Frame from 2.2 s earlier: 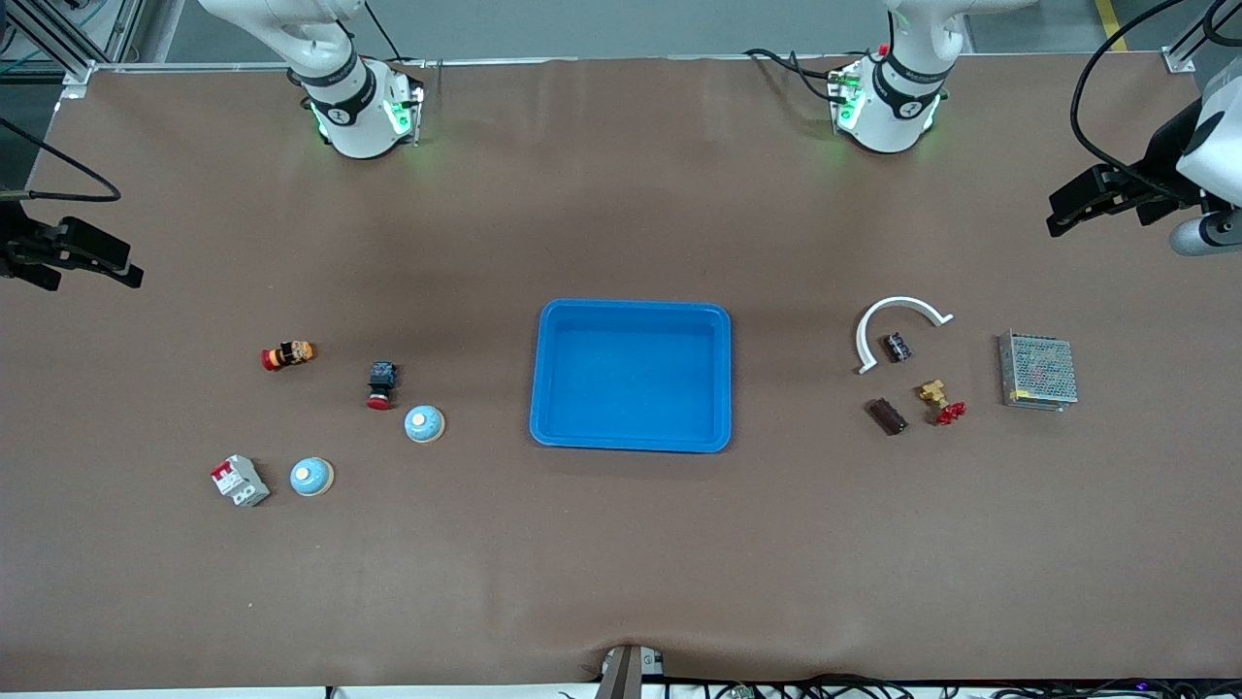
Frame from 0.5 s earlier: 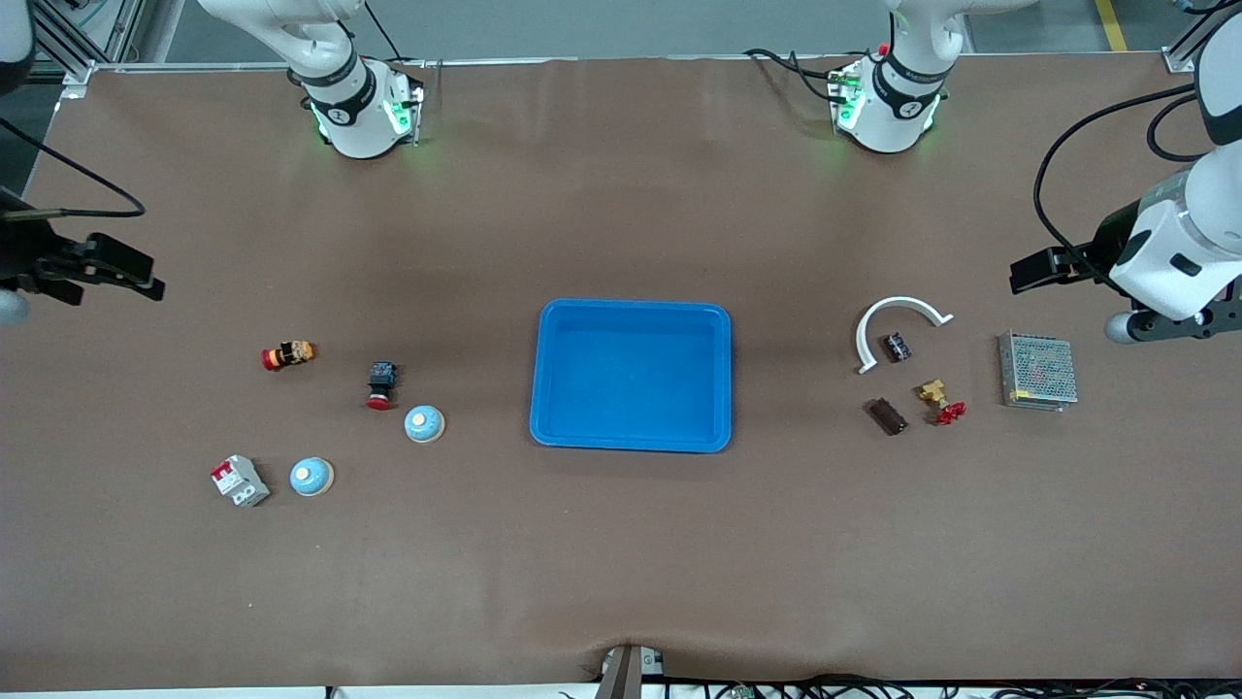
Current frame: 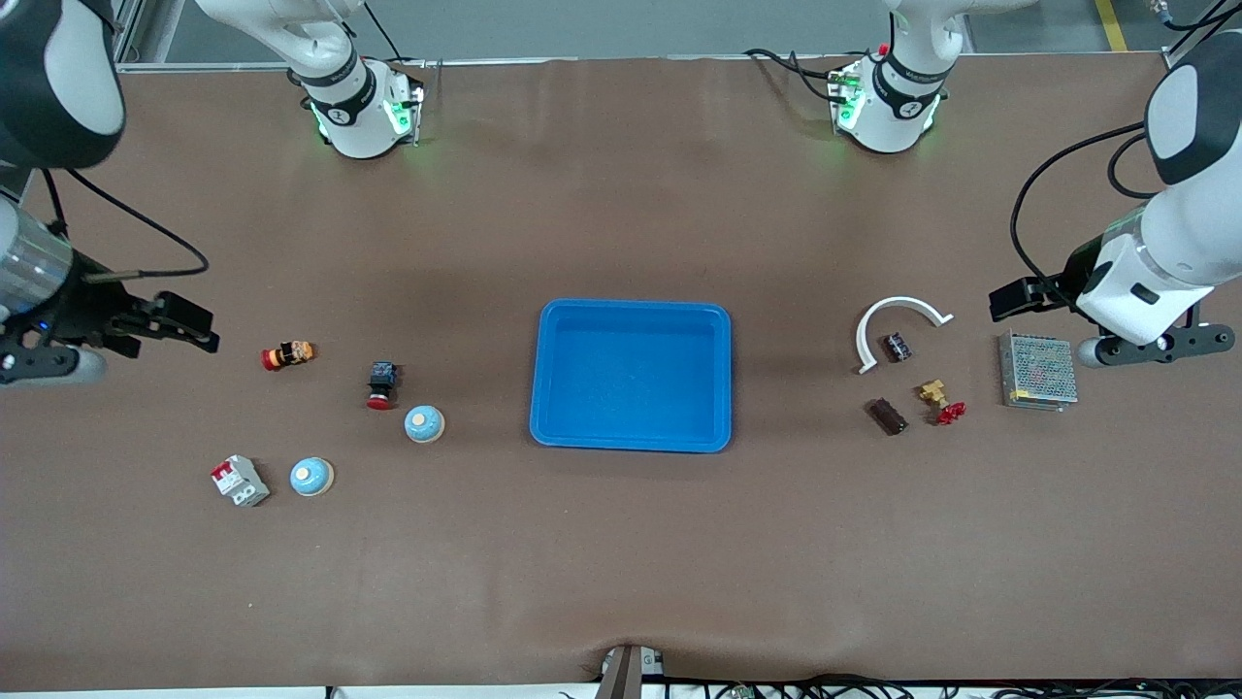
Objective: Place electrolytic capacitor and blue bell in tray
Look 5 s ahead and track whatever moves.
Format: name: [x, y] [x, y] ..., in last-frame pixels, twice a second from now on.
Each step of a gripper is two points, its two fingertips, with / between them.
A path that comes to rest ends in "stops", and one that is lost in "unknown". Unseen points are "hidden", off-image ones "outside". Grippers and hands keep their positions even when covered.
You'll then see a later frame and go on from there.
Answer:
robot's left gripper: [996, 315]/[1067, 306] [979, 317]/[1044, 302] [979, 317]/[1044, 302] [976, 319]/[1039, 304] [970, 327]/[1028, 310] [946, 333]/[999, 314] [926, 345]/[964, 324] [907, 355]/[933, 337] [889, 353]/[914, 336] [886, 350]/[907, 335] [890, 352]/[903, 343]
robot's right gripper: [144, 352]/[216, 347] [220, 391]/[286, 390] [263, 420]/[325, 420] [299, 443]/[356, 444] [338, 443]/[395, 440] [362, 438]/[416, 435] [380, 424]/[433, 419] [382, 416]/[434, 410] [387, 423]/[438, 416] stops

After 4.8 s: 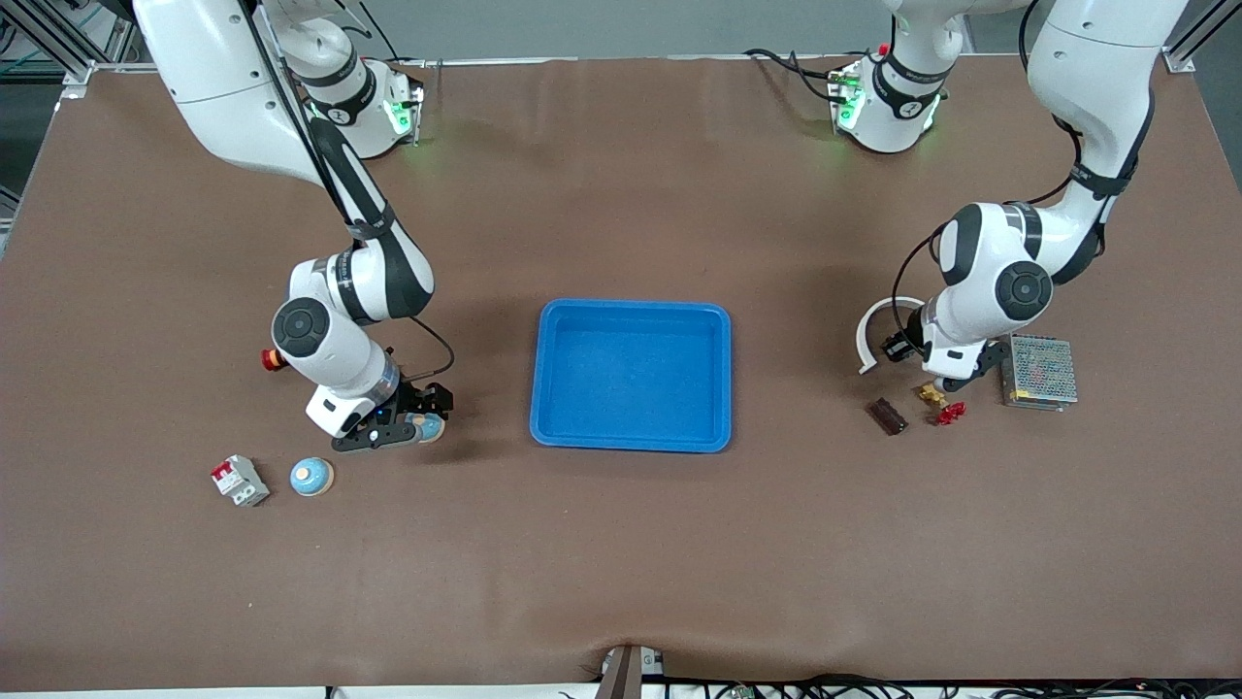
blue bell: [423, 423] [423, 423] [423, 423] [426, 426] [429, 431] [454, 429] [505, 415] [561, 385] [583, 361] [589, 352] [594, 353]
short black electrolytic capacitor: [897, 348] [904, 361] [845, 371] [759, 362] [703, 357] [693, 357] hidden [689, 349] stops
robot's left gripper: [886, 348]/[903, 337] [895, 363]/[909, 352] [838, 371]/[852, 358] [749, 361]/[762, 347] [706, 352]/[717, 338] [683, 350]/[693, 336] [674, 367]/[695, 337] [737, 398]/[772, 352] [852, 428]/[884, 379] [932, 436]/[964, 388] [931, 435]/[960, 391]
robot's right gripper: [394, 424]/[444, 415] [397, 428]/[446, 418] [398, 429]/[447, 420] [407, 430]/[442, 423] [407, 434]/[442, 428] [433, 432]/[469, 429] [489, 413]/[525, 415] [543, 382]/[579, 386] [564, 356]/[599, 359] [567, 349]/[602, 352] [575, 348]/[610, 350]

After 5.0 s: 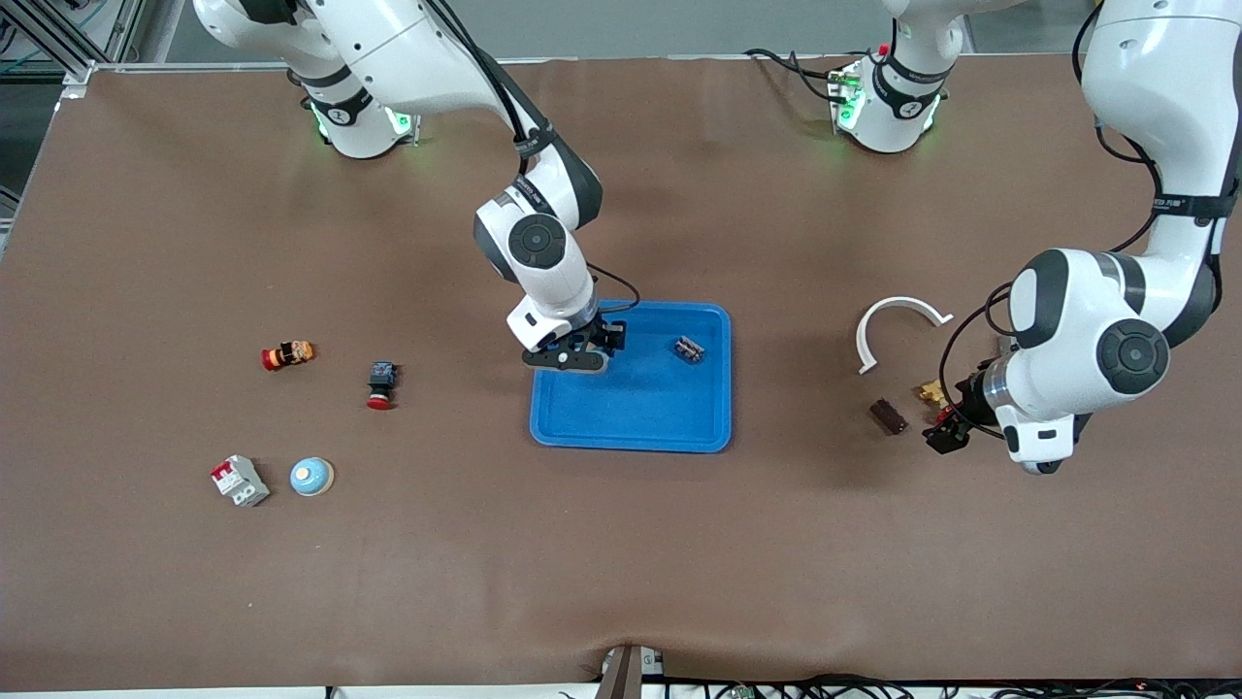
long dark brown electrolytic capacitor: [887, 415] [887, 415] [887, 415] [887, 415] [888, 420] [859, 422] [793, 415] [736, 404] [707, 402] [687, 404] [687, 404]
robot's left gripper: [930, 435]/[959, 391] [915, 430]/[943, 388] [894, 428]/[918, 392] [879, 430]/[901, 399] [881, 423]/[889, 410] [866, 431]/[876, 418] [787, 420]/[798, 407] [728, 405]/[738, 391] [704, 400]/[713, 387] [679, 405]/[687, 392] [675, 421]/[693, 393]
robot's right gripper: [576, 349]/[611, 351] [579, 351]/[613, 353] [579, 352]/[614, 354] [574, 351]/[621, 353] [574, 360]/[623, 362] [517, 393]/[571, 396] [408, 433]/[465, 429] [292, 467]/[350, 452] [263, 486]/[318, 465] [265, 500]/[317, 478] [264, 500]/[315, 477]

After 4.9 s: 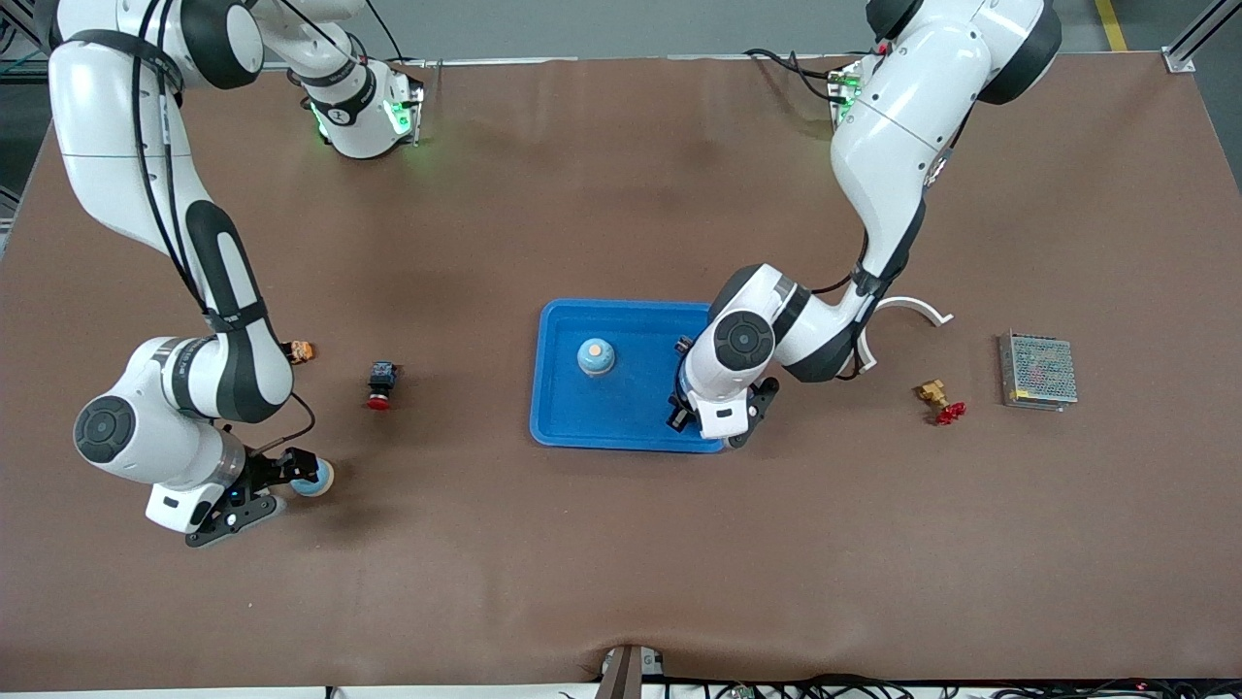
blue bell: [310, 476] [310, 476] [310, 476] [310, 476] [310, 476] [310, 476] [311, 476] [312, 477] [314, 479] [340, 477] [374, 474]
robot's left gripper: [677, 415]/[691, 394] [684, 439]/[713, 396] [759, 448]/[798, 406] [854, 426]/[907, 391] [973, 354]/[1043, 329] [1070, 282]/[1152, 266] [1090, 263]/[1169, 253] [1106, 221]/[1183, 214] [1083, 220]/[1167, 216] [1067, 220]/[1152, 218] [1064, 223]/[1148, 222]
robot's right gripper: [261, 502]/[312, 478] [275, 493]/[324, 470] [281, 491]/[329, 468] [282, 492]/[331, 469] [283, 492]/[332, 469] [285, 491]/[333, 468] [285, 492]/[333, 469] [292, 490]/[331, 472] [296, 490]/[330, 474] [300, 493]/[335, 478] [327, 486]/[363, 478]

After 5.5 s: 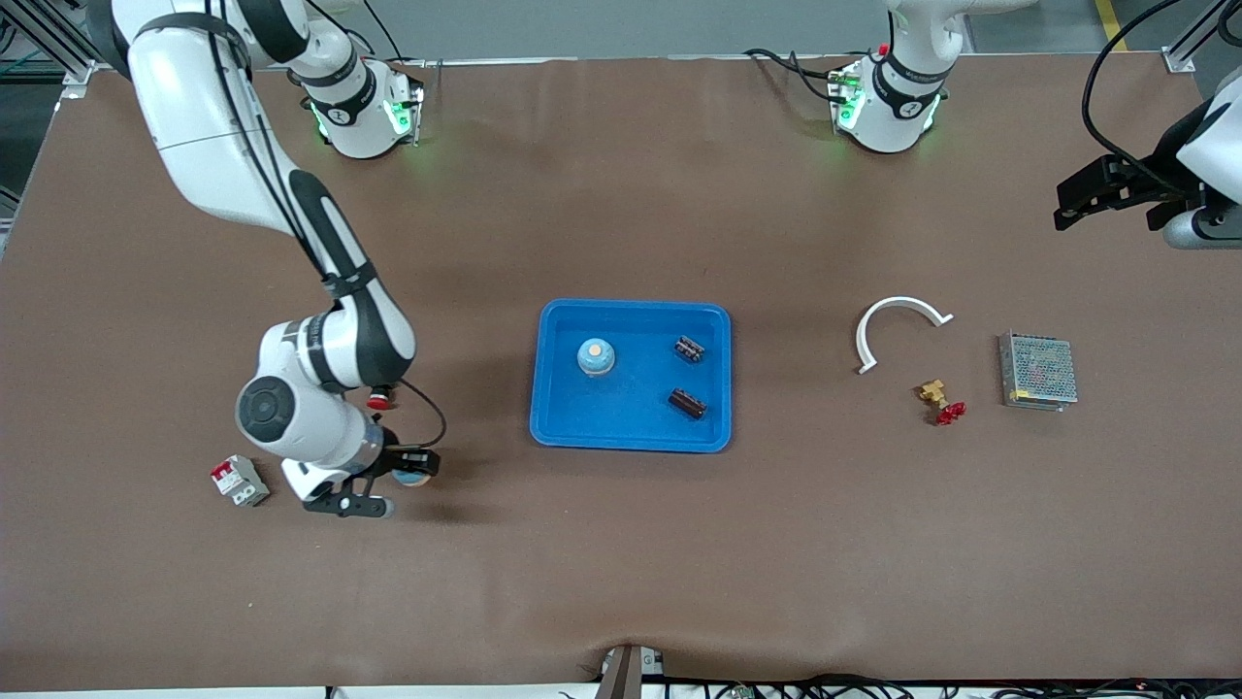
blue bell: [409, 470] [504, 439] [552, 418] [574, 407] [581, 403] [588, 401] stops
robot's right gripper: [400, 466]/[435, 469] [490, 435]/[524, 443] [538, 410]/[572, 420] [560, 399]/[594, 409] [564, 397]/[598, 405] [574, 398]/[608, 406] [575, 399]/[610, 406] [570, 397]/[618, 406] [558, 377]/[609, 387] [486, 341]/[543, 358] [384, 337]/[447, 350]

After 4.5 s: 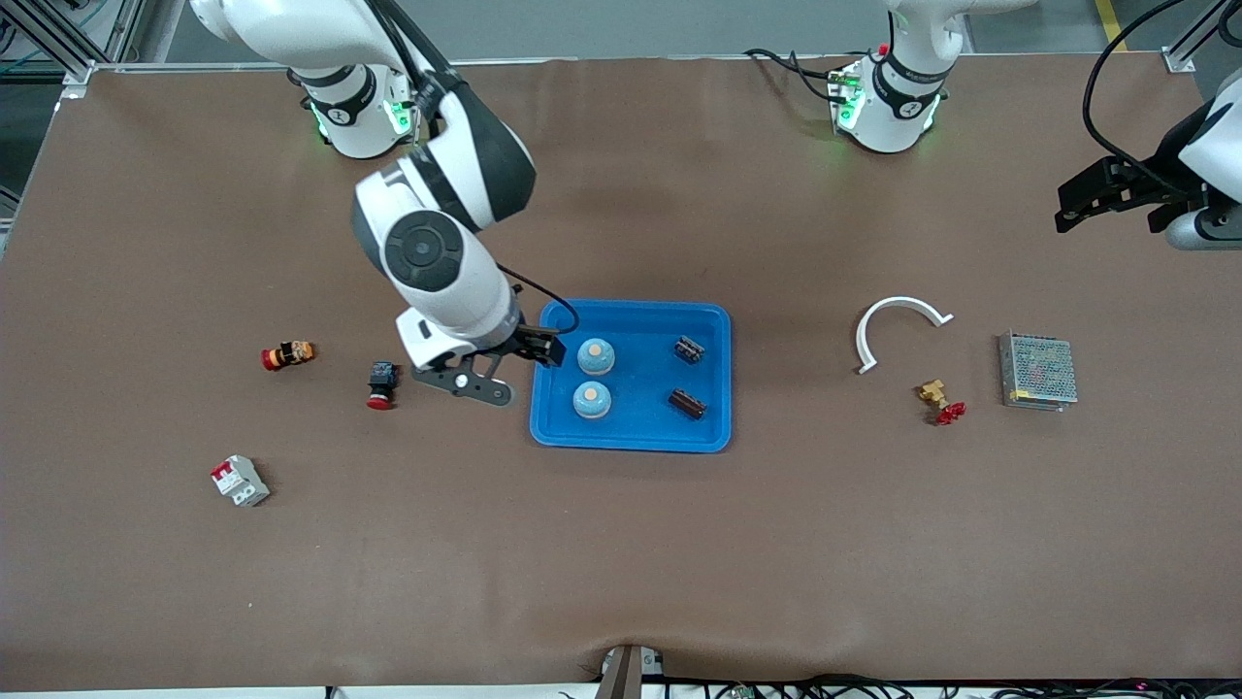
robot's right gripper: [490, 343]/[548, 359] [389, 336]/[452, 350] [315, 344]/[380, 352] [252, 348]/[319, 351] [188, 320]/[259, 322] [135, 306]/[207, 304] [131, 306]/[204, 304] [123, 306]/[196, 304] stops

